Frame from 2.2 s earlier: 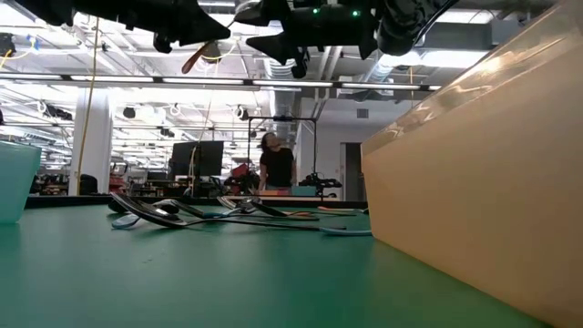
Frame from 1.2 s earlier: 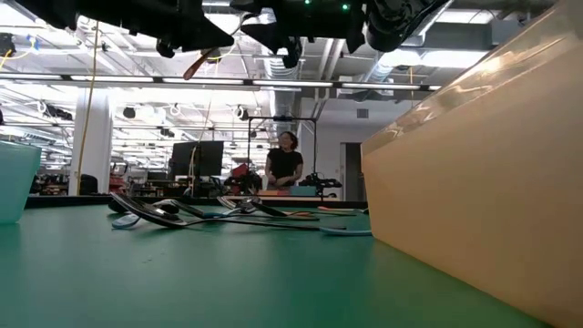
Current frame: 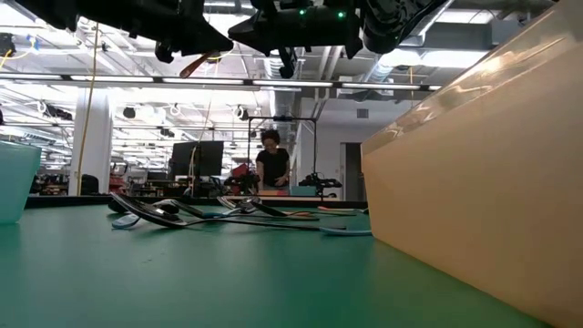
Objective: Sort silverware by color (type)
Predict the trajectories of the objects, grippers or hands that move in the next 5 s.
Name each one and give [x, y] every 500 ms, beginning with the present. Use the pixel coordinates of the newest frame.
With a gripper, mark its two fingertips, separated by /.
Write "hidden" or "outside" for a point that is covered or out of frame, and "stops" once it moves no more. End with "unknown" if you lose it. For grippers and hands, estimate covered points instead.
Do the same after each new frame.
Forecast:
metal fork with orange-red handle: [216, 51] [213, 62] [222, 71] [248, 63] [218, 47] [158, 28] [15, 2] hidden hidden [5, 31] [5, 31]
robot's left gripper: [232, 47]/[233, 47] [227, 65]/[232, 63] [219, 88]/[225, 85] [223, 89]/[229, 85] [200, 83]/[207, 82] [188, 58]/[195, 53] [178, 29]/[185, 21] [172, 23]/[178, 12] [172, 23]/[178, 13] [173, 25]/[179, 15] [177, 30]/[183, 20]
robot's right gripper: [227, 29]/[228, 30] [225, 41]/[226, 41] [225, 55]/[226, 55] [257, 31]/[257, 31] [248, 4]/[249, 5] outside outside outside outside stops

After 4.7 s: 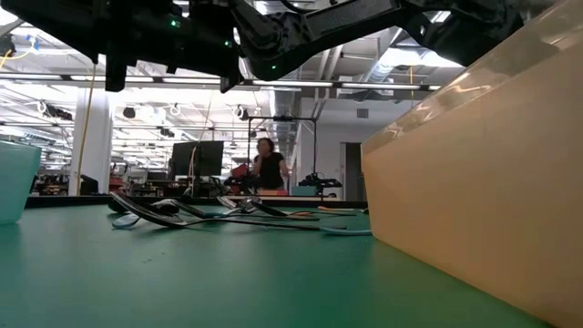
metal fork with orange-red handle: [5, 31] [5, 30] [6, 33] [8, 42] [29, 94] [30, 133] [28, 141] stops
robot's left gripper: [174, 26]/[180, 16] [181, 36]/[188, 26] [191, 33]/[197, 23] [191, 30]/[197, 20] [191, 30]/[197, 20] [191, 30]/[198, 20] [192, 38]/[198, 29] [190, 43]/[197, 33] [186, 72]/[193, 65] [184, 85]/[186, 84] [182, 100]/[182, 100]
robot's right gripper: outside outside outside outside [10, 9]/[15, 20] [15, 23]/[22, 35] [98, 95]/[103, 103] [80, 120]/[85, 128] [114, 124]/[118, 132] outside outside

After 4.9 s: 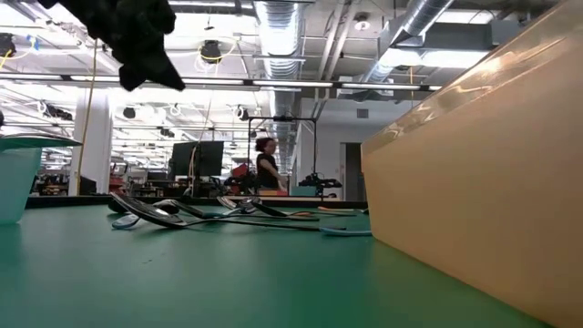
metal fork with orange-red handle: [27, 141] [27, 141] [27, 141] [24, 140] [24, 140] [8, 138] [5, 138] [4, 138] [2, 140] hidden hidden
robot's left gripper: [183, 89]/[183, 89] [141, 154]/[141, 154] [79, 176]/[79, 176] [81, 100]/[81, 100] [114, 111]/[114, 111] [64, 171]/[64, 171] [90, 81]/[90, 81] [64, 132]/[64, 132] outside outside outside
robot's right gripper: outside outside outside outside outside outside outside outside outside outside [368, 1]/[369, 3]

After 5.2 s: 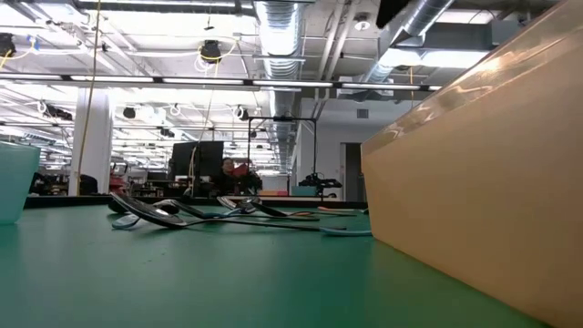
robot's left gripper: outside outside [156, 2]/outside [145, 14]/[146, 5] [129, 26]/[128, 15] [116, 55]/[115, 43] stops
robot's right gripper: [374, 27]/[377, 29] [354, 89]/[354, 94] [392, 101]/[388, 108] [411, 37]/[406, 46] [412, 84]/[410, 89] [457, 165]/[467, 164] [467, 199]/[485, 198] [458, 198]/[480, 197] [462, 206]/[487, 204] [463, 215]/[484, 215] [471, 214]/[472, 214]

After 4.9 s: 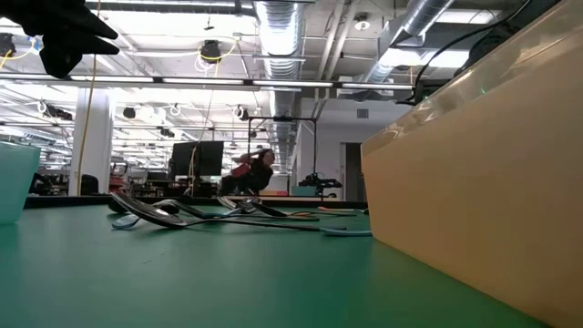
dark metal spoon: hidden hidden [405, 117] [366, 119] [342, 95] [339, 52] [403, 19] hidden hidden hidden hidden
robot's right gripper: [471, 214]/[473, 214] [444, 200]/[445, 200] [401, 159]/[402, 160] [354, 116]/[354, 116] [327, 87]/[327, 88] [302, 59]/[303, 59] [425, 7]/[427, 8] outside outside outside outside

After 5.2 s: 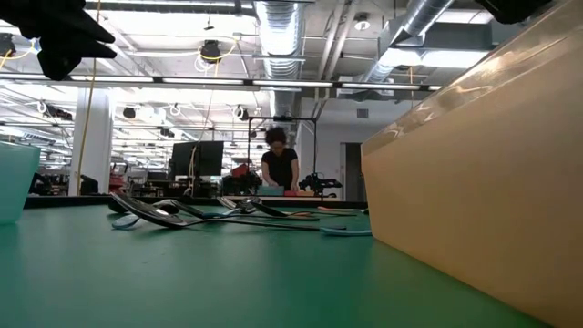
robot's left gripper: [116, 56]/[114, 45] [116, 59]/[116, 48] [119, 58]/[119, 48] [119, 59]/[120, 48] [118, 63]/[120, 53] [123, 65]/[126, 56] [139, 89]/[145, 82] [147, 81]/[153, 75] [147, 84]/[153, 78] [119, 78]/[126, 73] [110, 86]/[116, 81]
robot's right gripper: outside [572, 154]/outside [491, 44]/[496, 53] [479, 21]/[485, 27] [479, 95]/[487, 96] [443, 116]/[448, 117] [408, 138]/[412, 140] [406, 180]/[409, 181] [368, 164]/[372, 168] [346, 148]/[352, 153] [322, 163]/[332, 166]

